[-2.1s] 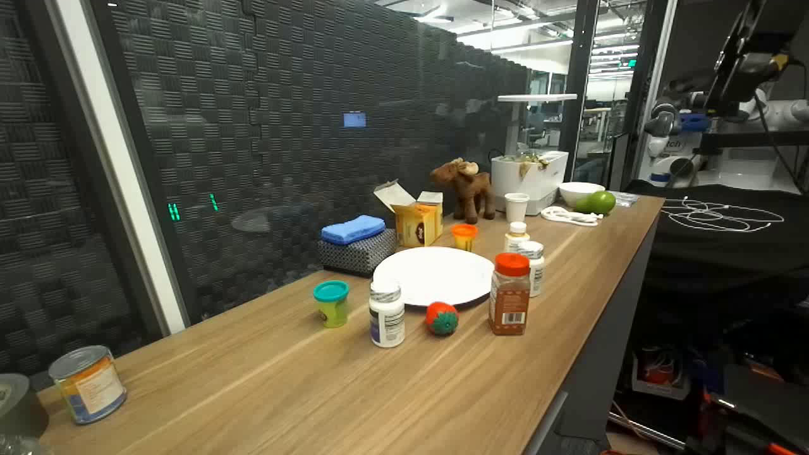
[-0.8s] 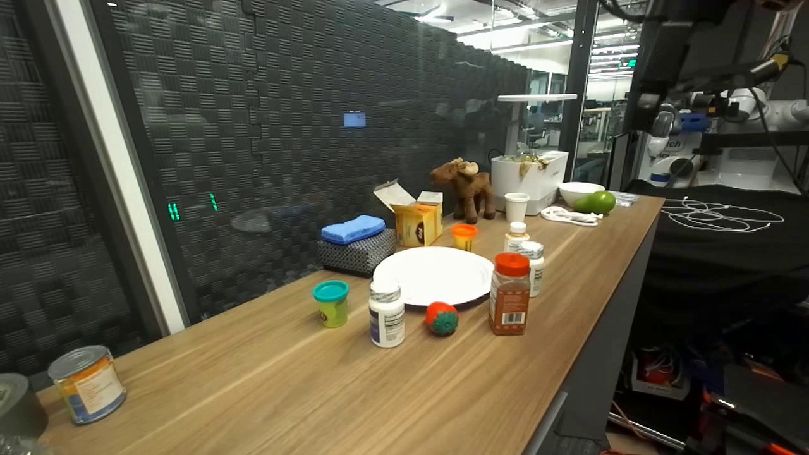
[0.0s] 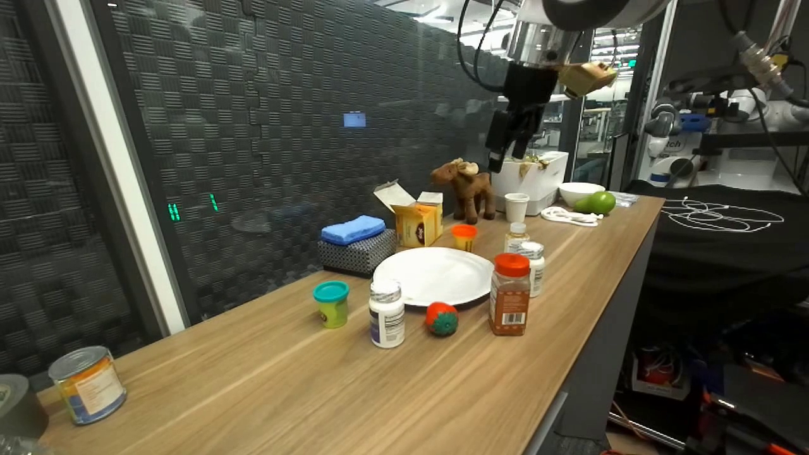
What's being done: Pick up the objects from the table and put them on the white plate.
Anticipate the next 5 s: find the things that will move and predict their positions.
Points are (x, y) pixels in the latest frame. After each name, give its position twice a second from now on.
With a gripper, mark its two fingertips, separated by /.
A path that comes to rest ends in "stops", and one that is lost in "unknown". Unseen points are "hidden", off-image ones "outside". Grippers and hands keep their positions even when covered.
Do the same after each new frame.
yellow tub with orange lid: (464, 238) (464, 238) (464, 238) (464, 238) (464, 238) (463, 237) (458, 231) (441, 222) (423, 245) (416, 254) (414, 255)
gripper: (516, 158)/(495, 171) (494, 197)/(474, 211) (488, 214)/(468, 228) (486, 219)/(467, 234) (482, 226)/(464, 240) (473, 232)/(460, 242) (468, 221)/(457, 228) (449, 211)/(438, 218) (432, 240)/(423, 249) (424, 241)/(415, 252) (425, 244)/(414, 258)

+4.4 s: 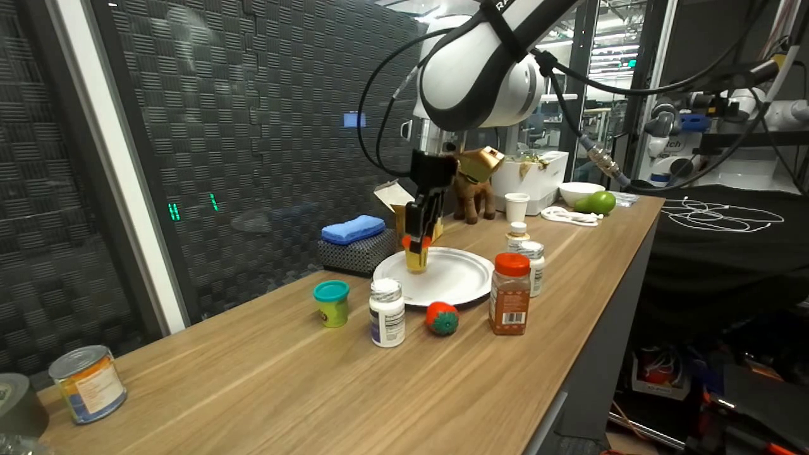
slim pill bottle with white cap: (516, 245) (516, 245) (516, 245) (516, 245) (516, 245) (515, 245) (514, 245) (513, 245) (510, 239) (506, 231) (486, 227)
gripper: (425, 242)/(416, 252) (424, 245)/(414, 257) (436, 217)/(417, 232) (495, 189)/(468, 197) (540, 206)/(510, 219) (546, 215)/(515, 228) (536, 220)/(506, 232) (524, 230)/(511, 234) (524, 231)/(513, 234) (518, 219)/(507, 222) (499, 189)/(489, 194)

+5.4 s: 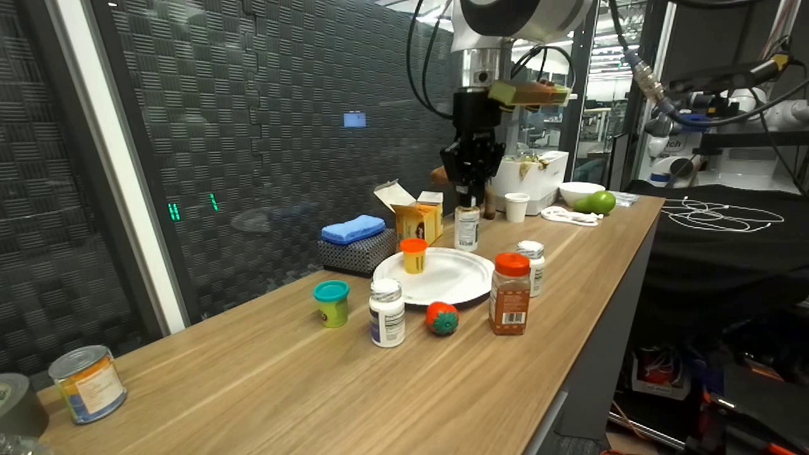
slim pill bottle with white cap: (466, 225) (452, 235) (439, 244) stops
white bottle with blue label: (530, 269) (530, 269) (530, 269) (530, 269) (530, 269) (530, 269) (530, 269) (530, 269) (530, 269) (529, 262) (527, 240)
gripper: (478, 203)/(467, 207) (454, 220)/(443, 221) (452, 222)/(438, 224) (455, 195)/(424, 198) (497, 181)/(462, 183) (537, 198)/(501, 205) (553, 216)/(517, 225) (555, 237)/(520, 247) (554, 247)/(521, 258) (542, 251)/(526, 257) (540, 227)/(524, 233)

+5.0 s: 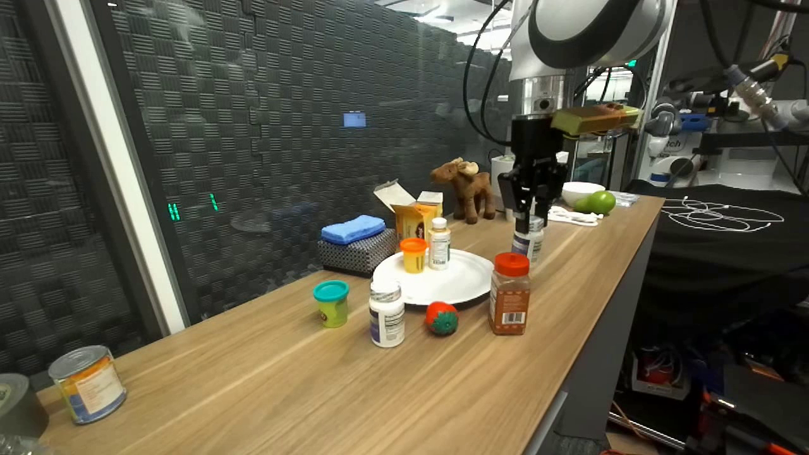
white bottle with blue label: (527, 240) (507, 221) (490, 233) (480, 240) (470, 248) (462, 253) stops
gripper: (540, 227)/(524, 233) (519, 205)/(504, 210) (502, 217)/(488, 224) (484, 229)/(470, 236) (480, 234)/(467, 242) (471, 240)/(457, 246) (470, 239)/(457, 246) (474, 224)/(449, 237) (487, 200)/(455, 212) (500, 222)/(471, 235) (518, 233)/(495, 253)

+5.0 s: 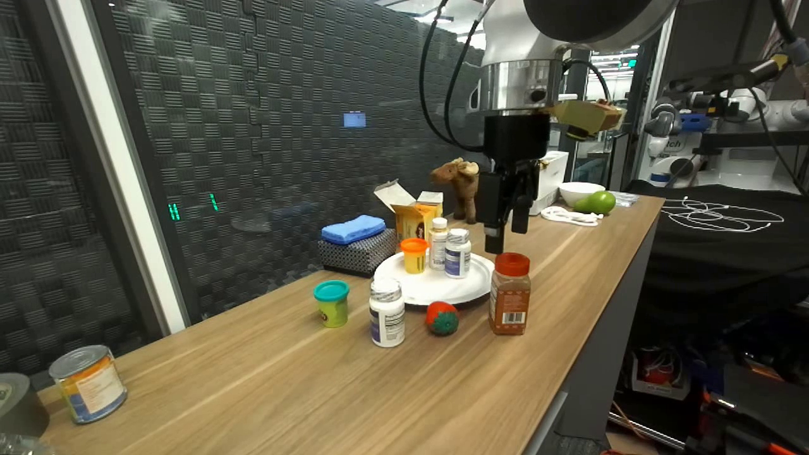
spice jar with red lid: (509, 294) (509, 294) (509, 294) (509, 292) (509, 286) (503, 265) (479, 243) (444, 243) (418, 243) (412, 248) (411, 255)
gripper: (518, 233)/(495, 253) (527, 247)/(512, 270) (522, 251)/(514, 275) (511, 253)/(506, 277) (507, 263)/(503, 276) (507, 236)/(503, 249) (479, 213)/(472, 224) (447, 220)/(437, 230) (422, 218)/(410, 226) (418, 227)/(405, 233) (418, 236)/(405, 244)

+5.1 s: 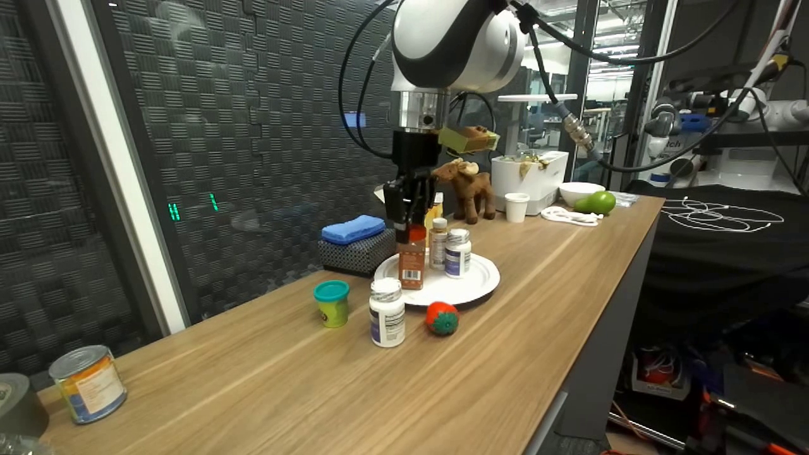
green tub with teal lid: (331, 303) (331, 303) (331, 303) (331, 303) (331, 303) (331, 303) (331, 303) (331, 303) (332, 280) (333, 251) (334, 221)
gripper: (416, 235)/(403, 243) (420, 210)/(398, 226) (434, 170)/(410, 181) (438, 174)/(414, 186) (393, 202)/(367, 223) (350, 254)/(323, 283) (345, 262)/(319, 293) (345, 276)/(322, 306) (339, 287)/(326, 305) (337, 273)/(322, 289) (341, 210)/(322, 226)

